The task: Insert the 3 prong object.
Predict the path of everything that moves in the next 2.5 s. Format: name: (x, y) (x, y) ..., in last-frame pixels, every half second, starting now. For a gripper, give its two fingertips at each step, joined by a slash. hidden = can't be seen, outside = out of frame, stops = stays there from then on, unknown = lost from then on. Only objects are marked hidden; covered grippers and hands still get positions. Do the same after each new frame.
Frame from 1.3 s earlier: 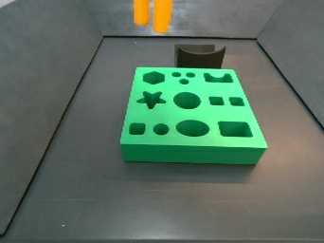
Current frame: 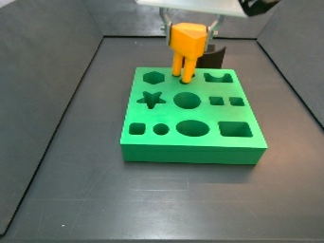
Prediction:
orange three-prong peg: (187, 49) (187, 50) (186, 49) (187, 53) (186, 62) (185, 71)
robot gripper: (168, 45)/(206, 51) (168, 46)/(204, 52) (168, 43)/(203, 52) (170, 47)/(203, 56) (169, 57)/(202, 65) (167, 66)/(201, 73)

